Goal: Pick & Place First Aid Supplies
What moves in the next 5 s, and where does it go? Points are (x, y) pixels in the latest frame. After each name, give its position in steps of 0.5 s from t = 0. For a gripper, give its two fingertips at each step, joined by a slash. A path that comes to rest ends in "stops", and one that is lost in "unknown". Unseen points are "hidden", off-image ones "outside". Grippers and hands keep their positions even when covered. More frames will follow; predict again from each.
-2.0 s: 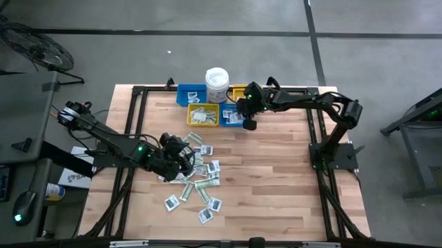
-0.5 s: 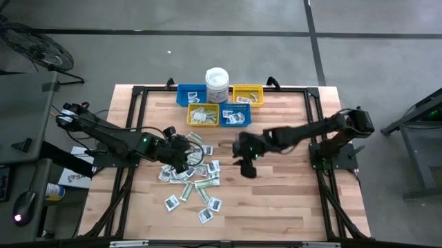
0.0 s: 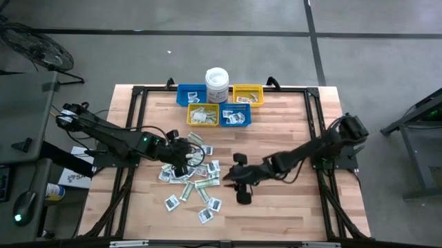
robot's left gripper: (189, 148)/(192, 158) (189, 151)/(192, 160) (189, 154)/(192, 163) (189, 153)/(192, 162) (190, 153)/(192, 162) (190, 152)/(192, 161) (191, 152)/(194, 161) (192, 145)/(195, 154) (191, 137)/(195, 146) stops
robot's right gripper: (225, 186)/(224, 179) (223, 209)/(220, 199) (215, 216)/(212, 206) (224, 211)/(222, 203) (225, 206)/(225, 203) (225, 205)/(225, 205) (230, 187)/(230, 187) (231, 151)/(231, 151) (235, 125)/(235, 125) (238, 114)/(238, 114) (239, 113)/(239, 113)

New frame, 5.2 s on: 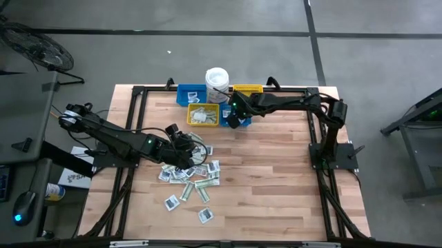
robot's left gripper: (191, 137)/(195, 146) (191, 137)/(195, 146) (191, 137)/(195, 146) (191, 138)/(195, 146) (188, 141)/(192, 150) (187, 141)/(191, 150) (183, 141)/(188, 149) (174, 139)/(179, 147) stops
robot's right gripper: (239, 113)/(239, 113) (240, 109)/(240, 109) (240, 111)/(240, 111) (238, 115)/(240, 114) (235, 113)/(242, 109) (229, 125)/(232, 118) (215, 146)/(216, 137) (209, 154)/(210, 146) (211, 158)/(210, 150) (214, 159)/(213, 150) (219, 160)/(219, 152)

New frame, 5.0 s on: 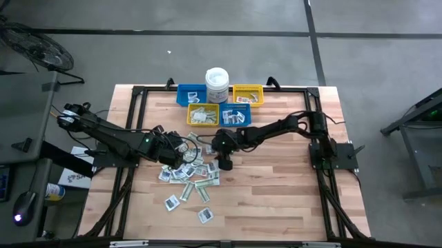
white square packet: (211, 149) (214, 149) (218, 148) hidden hidden hidden hidden (239, 118) hidden hidden hidden
robot's left gripper: (173, 139)/(178, 147) (175, 140)/(180, 148) (175, 140)/(180, 148) (176, 140)/(181, 148) (177, 141)/(182, 149) (179, 141)/(184, 149) (179, 142)/(185, 150) (179, 142)/(185, 150) (179, 143)/(184, 151) (179, 145)/(184, 152) (182, 153)/(187, 161)
robot's right gripper: (219, 160)/(219, 152) (224, 158)/(224, 153) (226, 155)/(226, 155) (227, 151)/(227, 151) (229, 140)/(229, 140) (230, 124)/(230, 124) (235, 117)/(235, 117) (242, 115)/(242, 115) (239, 116)/(242, 115) (231, 125)/(233, 122) (225, 155)/(225, 150)

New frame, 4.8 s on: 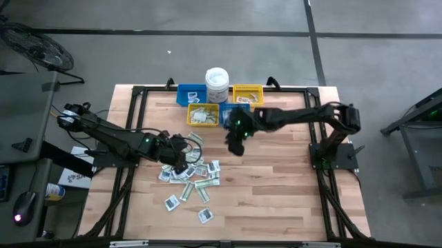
white square packet: (172, 203) (172, 203) (172, 203) (172, 203) hidden hidden hidden hidden (227, 151) stops
robot's left gripper: (181, 147)/(186, 155) (175, 168)/(179, 175) (160, 192)/(167, 197) (162, 199)/(169, 204) (164, 202)/(167, 205) (166, 205)/(166, 205) (175, 198)/(175, 198) (203, 172)/(203, 172) (224, 150)/(224, 150) stops
robot's right gripper: (225, 145)/(226, 140) (231, 160)/(232, 155) (247, 164)/(248, 159) (253, 164)/(254, 160) (253, 164)/(254, 159) (253, 164)/(254, 159) (252, 165)/(253, 160) (238, 165)/(238, 160) (234, 157)/(235, 151) (232, 158)/(234, 148) (230, 151)/(231, 148)

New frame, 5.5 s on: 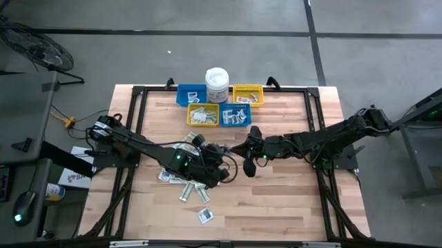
white square packet: (229, 149) (231, 131) (238, 116) hidden hidden hidden hidden (237, 116) stops
robot's left gripper: (224, 146)/(225, 148) (200, 131)/(205, 137) (181, 127)/(186, 133) (178, 138)/(180, 144) (175, 140)/(177, 145) (175, 139)/(178, 145) (178, 135)/(181, 140) (184, 134)/(187, 138) (184, 137)/(186, 142) (183, 141)/(184, 144) (183, 144)/(183, 144)
robot's right gripper: (231, 150)/(231, 150) (234, 132)/(234, 132) (237, 117)/(237, 117) (234, 113)/(234, 113) (236, 112)/(237, 111) (235, 112)/(239, 111) (238, 111)/(241, 110) (239, 111)/(242, 108) (241, 116)/(243, 113) (242, 119)/(244, 116) (244, 120)/(246, 117)

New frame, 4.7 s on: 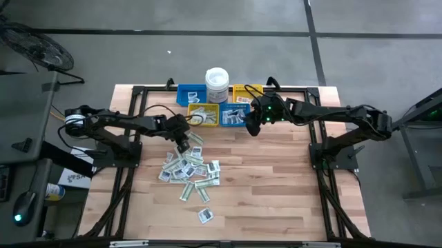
long wrapped bandage: (181, 144) (184, 139) (186, 134) (191, 127) (200, 118) (202, 117) stops
robot's left gripper: (183, 142)/(183, 143) (182, 144)/(182, 144) (185, 135)/(185, 135) (196, 117)/(196, 117) (202, 108)/(202, 108) (206, 112)/(206, 113) (206, 112)/(209, 120) (207, 112)/(210, 120) (204, 104)/(208, 112) (195, 129)/(197, 138) (200, 130)/(205, 138)
robot's right gripper: (243, 120)/(245, 117) (246, 120)/(249, 117) (249, 118)/(252, 115) (250, 118)/(252, 115) (250, 118)/(252, 115) (250, 119)/(252, 116) (250, 131)/(252, 127) (258, 137)/(259, 133) stops

